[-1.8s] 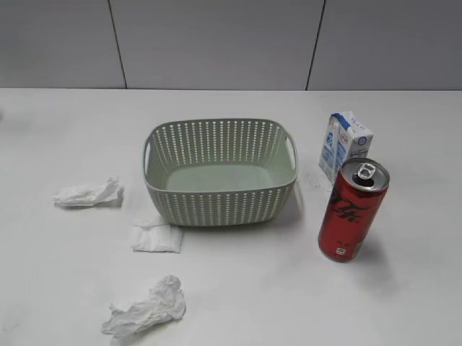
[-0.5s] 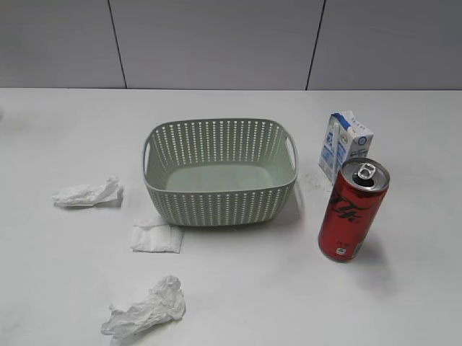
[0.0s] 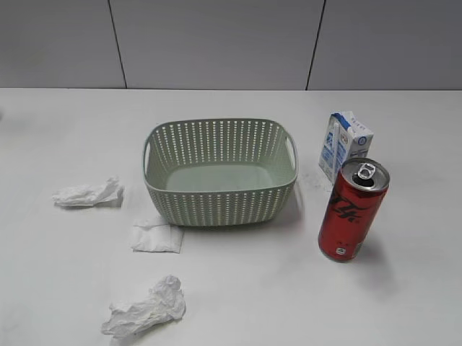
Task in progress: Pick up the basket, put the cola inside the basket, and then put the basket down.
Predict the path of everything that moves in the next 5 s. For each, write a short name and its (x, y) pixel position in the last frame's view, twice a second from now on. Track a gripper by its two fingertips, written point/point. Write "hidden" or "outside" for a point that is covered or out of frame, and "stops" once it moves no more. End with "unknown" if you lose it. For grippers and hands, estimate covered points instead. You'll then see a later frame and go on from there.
green plastic basket: (220, 172) (220, 172) (220, 172) (220, 172) (220, 172) (217, 168) (207, 154) (196, 140) (185, 153) (172, 178) (169, 187)
robot's left gripper: outside outside (24, 95)/(70, 95) (125, 138)/(165, 138) (131, 168)/(170, 168) (139, 177)/(165, 177) (155, 185)/(164, 184) (142, 146)/(142, 146) (114, 166)/(114, 166) (91, 198)/(91, 198) (100, 187)/(100, 187)

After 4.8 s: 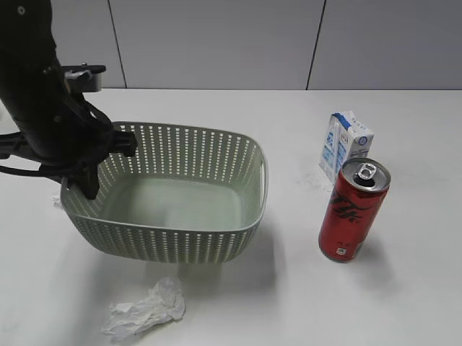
green plastic basket: (166, 191) (171, 183) (176, 174) (179, 171) (180, 169) (180, 172) (180, 172) (181, 172) (207, 173) (207, 178) (205, 180)
red cola can: (353, 210) (353, 210) (353, 210) (354, 210) (356, 210) (350, 209) (355, 180) (352, 39) (263, 89) (246, 150) (240, 162)
robot's left gripper: (93, 195)/(94, 195) (98, 184)/(98, 184) (101, 183)/(102, 183) (112, 179)/(112, 179) (112, 179)/(112, 179) (112, 181)/(113, 181) (113, 181)/(113, 181) (113, 180)/(113, 180) (139, 176)/(139, 176) (142, 181)/(142, 181) (139, 182)/(139, 182)
robot's right gripper: outside (449, 145)/outside (353, 162)/(408, 159) (343, 161)/(398, 157) (340, 173)/(394, 174) (334, 192)/(380, 194) (339, 176)/(380, 175) (345, 10)/(391, 10) (253, 74)/(292, 61) (233, 143)/(265, 127) (225, 150)/(264, 128)

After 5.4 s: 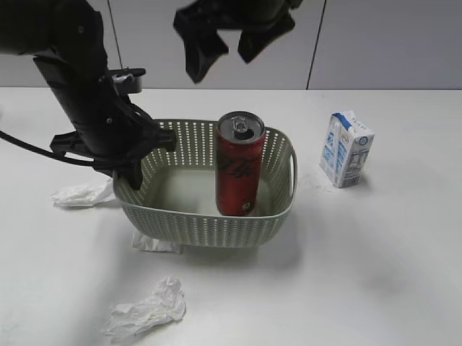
green plastic basket: (205, 182) (208, 169) (210, 156) (210, 153) (208, 153) (208, 155) (209, 160) stops
red cola can: (240, 164) (240, 148) (240, 131) (238, 129) (235, 131) (233, 134) stops
robot's left gripper: (139, 185)/(139, 185) (140, 192)/(140, 192) (146, 181)/(146, 181) (140, 154)/(140, 154) (147, 166)/(147, 166) (147, 164)/(150, 163) (130, 164)/(169, 158) (67, 99)/(115, 99) outside outside outside
robot's right gripper: (210, 74)/(254, 58) (350, 10)/(392, 11) (420, 11)/outside outside outside outside outside stops

